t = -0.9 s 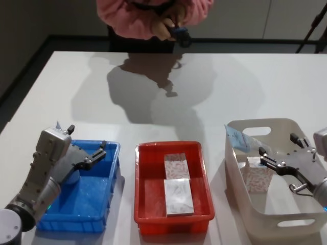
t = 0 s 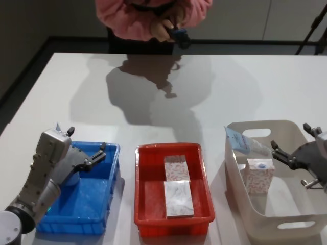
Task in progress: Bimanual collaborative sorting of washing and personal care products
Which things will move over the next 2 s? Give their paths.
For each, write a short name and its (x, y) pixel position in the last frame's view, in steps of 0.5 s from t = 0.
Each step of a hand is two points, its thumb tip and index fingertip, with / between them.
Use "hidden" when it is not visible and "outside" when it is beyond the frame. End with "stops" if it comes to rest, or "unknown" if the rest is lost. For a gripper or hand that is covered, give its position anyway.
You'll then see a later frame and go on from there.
hand on the left: (173, 27)/(170, 36) (171, 25)/(168, 34) (161, 17)/(158, 26) outside outside
hand on the right: (179, 27)/(173, 26) (177, 25)/(172, 24) (168, 16)/(163, 15) outside outside

